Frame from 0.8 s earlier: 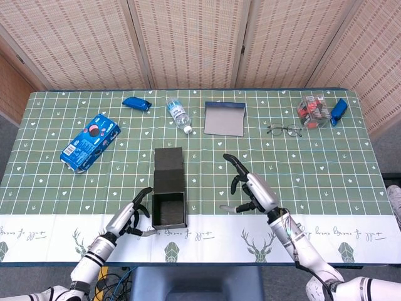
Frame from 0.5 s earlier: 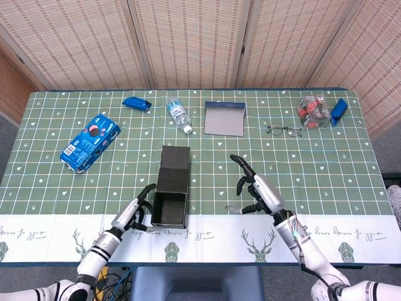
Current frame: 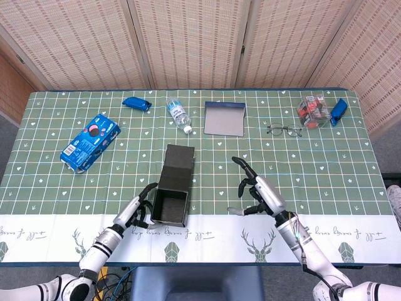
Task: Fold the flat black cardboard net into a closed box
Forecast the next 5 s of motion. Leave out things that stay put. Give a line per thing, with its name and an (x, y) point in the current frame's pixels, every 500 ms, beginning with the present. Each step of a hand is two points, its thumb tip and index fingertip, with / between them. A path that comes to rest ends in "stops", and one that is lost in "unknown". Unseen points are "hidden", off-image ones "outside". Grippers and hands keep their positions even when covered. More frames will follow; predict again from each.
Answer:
black cardboard box: (174, 189) (175, 187) (182, 190) (187, 198) (175, 213) (167, 190) (163, 190) (161, 189) (161, 186) stops
left hand: (162, 224)/(157, 184) (163, 222)/(158, 186) (167, 229)/(164, 188) (169, 235)/(171, 194) (162, 220)/(169, 183) (154, 203)/(150, 167) (147, 206)/(138, 168) (139, 209)/(127, 169) (130, 210)/(118, 169) (126, 209)/(113, 167) (112, 208)/(102, 165)
right hand: (228, 209)/(232, 158) (230, 204)/(236, 160) (217, 203)/(220, 167) (202, 199)/(197, 163) (172, 196)/(171, 162) (168, 206)/(161, 164) (168, 205)/(161, 174) (170, 203)/(161, 179) (172, 198)/(160, 177) (172, 197)/(161, 178) (209, 195)/(201, 176)

